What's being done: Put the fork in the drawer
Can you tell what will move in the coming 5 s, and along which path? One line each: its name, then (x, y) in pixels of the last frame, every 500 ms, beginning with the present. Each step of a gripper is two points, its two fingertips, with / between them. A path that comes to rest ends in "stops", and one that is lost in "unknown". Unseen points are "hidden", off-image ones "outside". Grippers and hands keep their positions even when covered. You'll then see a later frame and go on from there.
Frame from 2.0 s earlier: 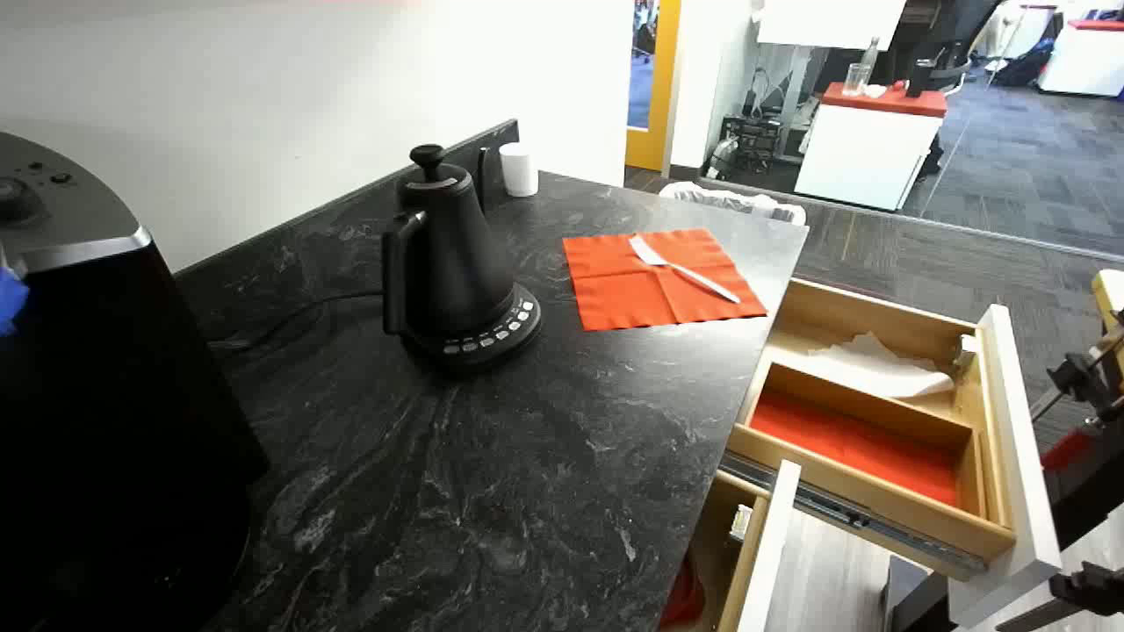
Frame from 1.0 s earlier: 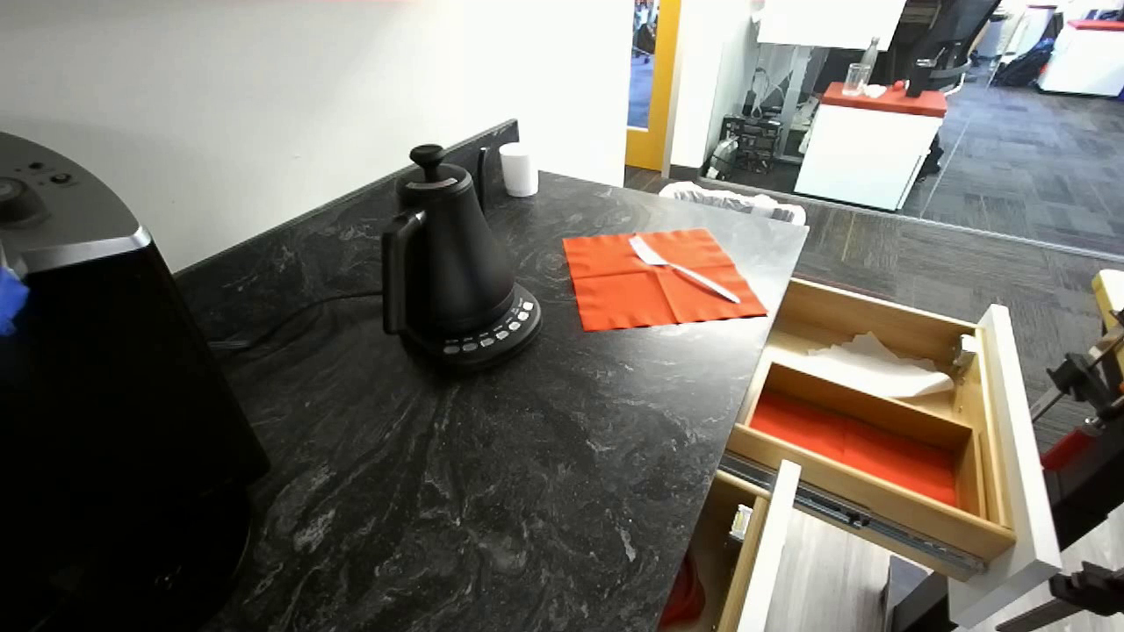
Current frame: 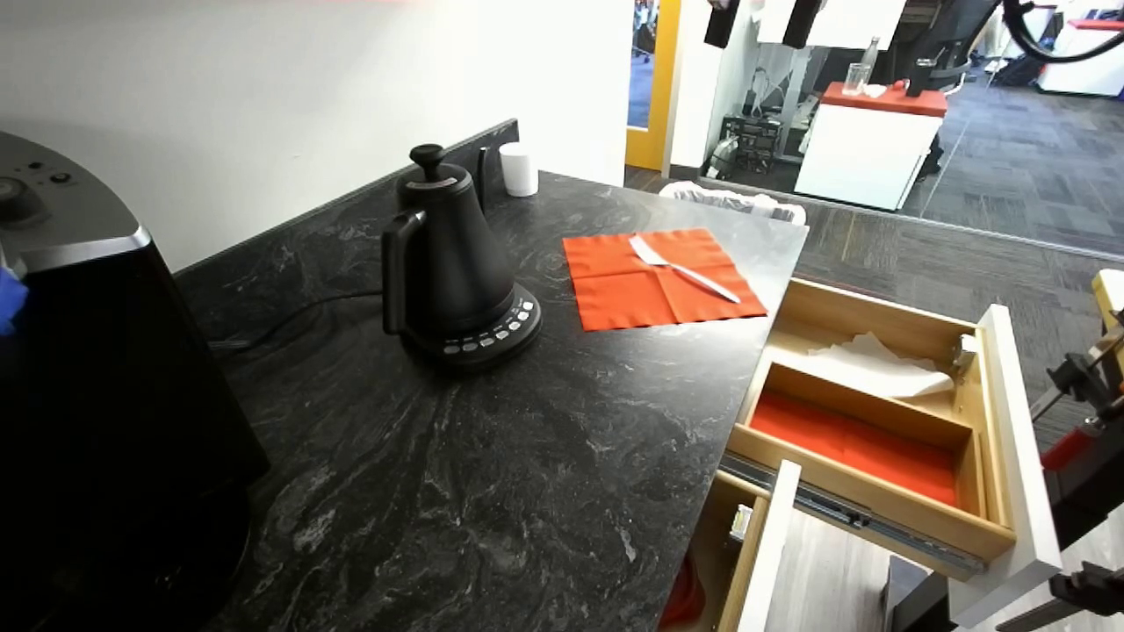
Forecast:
gripper: (788, 45)/(717, 45) (791, 64)/(719, 73) (791, 64)/(719, 73) (791, 80)/(736, 94) (776, 135)/(743, 151) (717, 150)/(686, 168) (702, 184)/(674, 204) (779, 253)/(759, 281) (876, 283)/(867, 317) (885, 279)/(876, 313) (857, 261)/(843, 293)

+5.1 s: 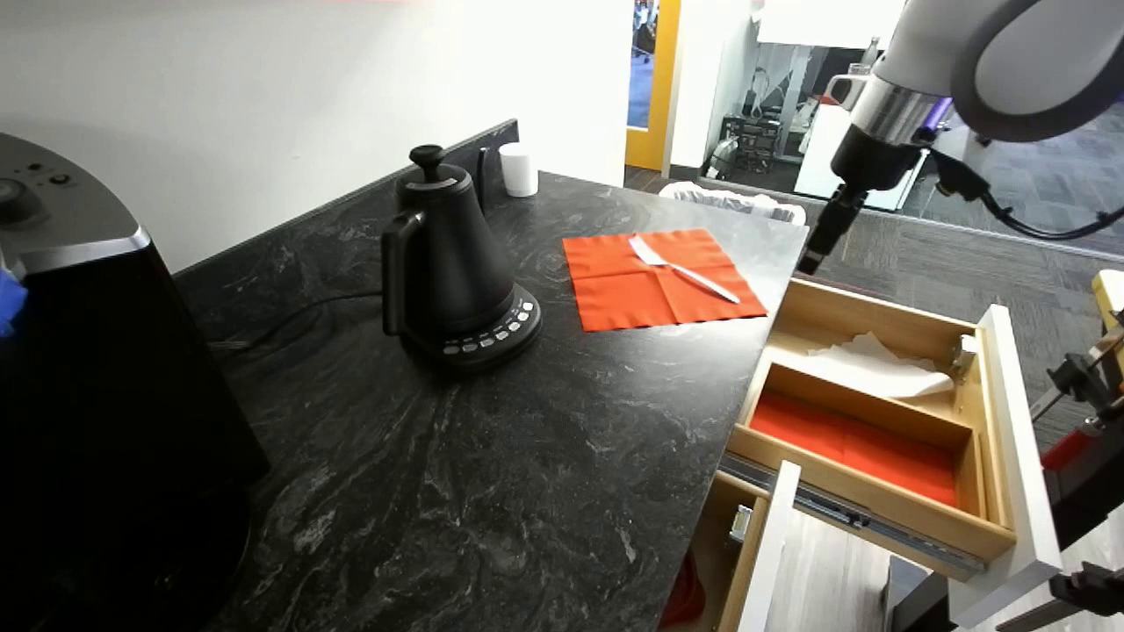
gripper: (825, 242)/(808, 272) (741, 241)/(723, 270) (706, 229)/(685, 257) (698, 230)/(675, 258) (692, 245)/(669, 274) (703, 253)/(675, 281) (704, 255)/(675, 282) (704, 256)/(676, 281) (697, 264)/(680, 279) (692, 267)/(683, 275) (690, 267)/(688, 269)

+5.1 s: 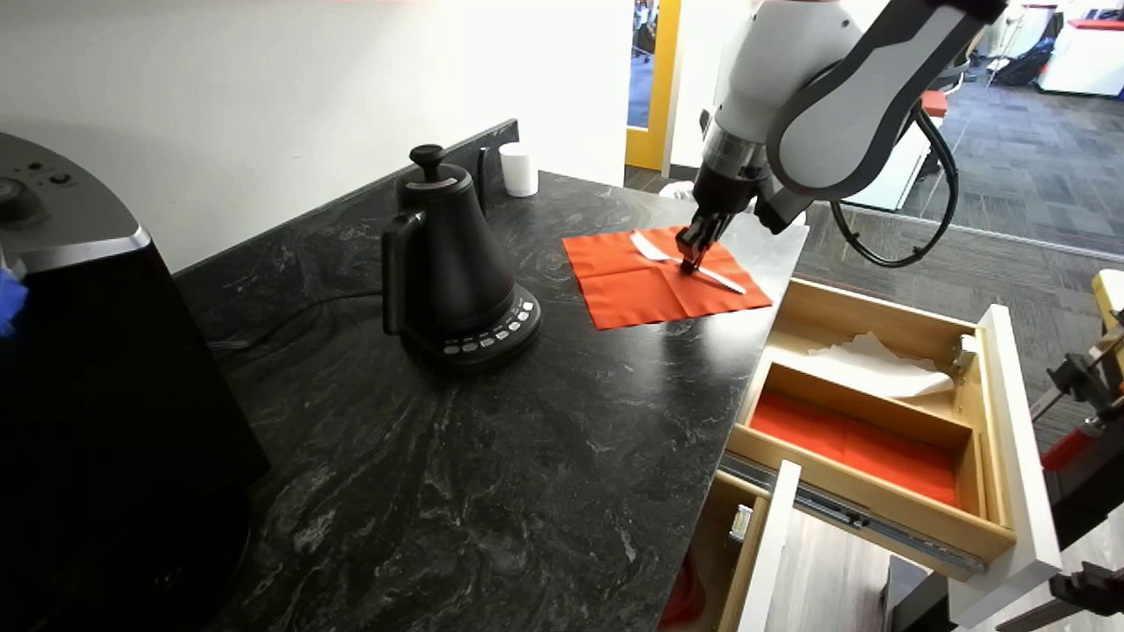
silver fork: (688, 265) (693, 237) (746, 266) (802, 299) (852, 329) (868, 335) (885, 342) (892, 354) (880, 373) (864, 398) (845, 446)
gripper: (690, 267)/(688, 269) (695, 239)/(692, 242) (738, 274)/(736, 277) (800, 312)/(799, 316) (845, 331)/(845, 335) (901, 348)/(903, 352) (901, 335)/(901, 339) (891, 354)/(892, 358) (879, 374)/(879, 378) (867, 377)/(868, 388) (865, 366)/(870, 400)

